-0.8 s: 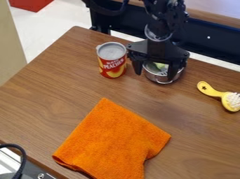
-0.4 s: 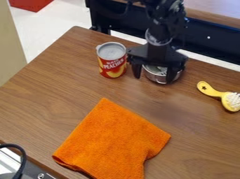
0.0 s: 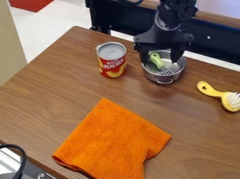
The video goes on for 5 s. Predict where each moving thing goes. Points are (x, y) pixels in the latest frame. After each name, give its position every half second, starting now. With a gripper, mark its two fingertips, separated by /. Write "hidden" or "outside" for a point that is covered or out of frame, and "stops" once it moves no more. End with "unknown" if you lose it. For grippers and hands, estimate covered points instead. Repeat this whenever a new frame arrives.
green-handled spatula: (162, 66) (162, 66) (162, 66) (162, 66) (161, 66) (161, 66) (160, 67) (162, 54) (175, 64) (175, 82) (164, 92)
black robot gripper: (144, 64)/(174, 62) (156, 61)/(181, 55) (155, 63)/(178, 56) (152, 67)/(174, 59) (149, 70)/(169, 64) (155, 70)/(165, 66) (155, 71)/(163, 67) (156, 58)/(164, 53) (166, 68)/(171, 63) (166, 87)/(169, 81) (155, 97)/(159, 91)

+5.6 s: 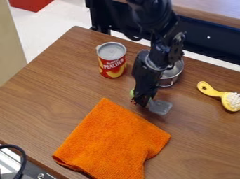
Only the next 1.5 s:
green-handled spatula: (151, 102) (149, 105) (148, 109) (148, 109)
black robot gripper: (142, 107)/(146, 101) (139, 109)/(145, 102) (134, 113)/(150, 99) (134, 97)/(153, 83)

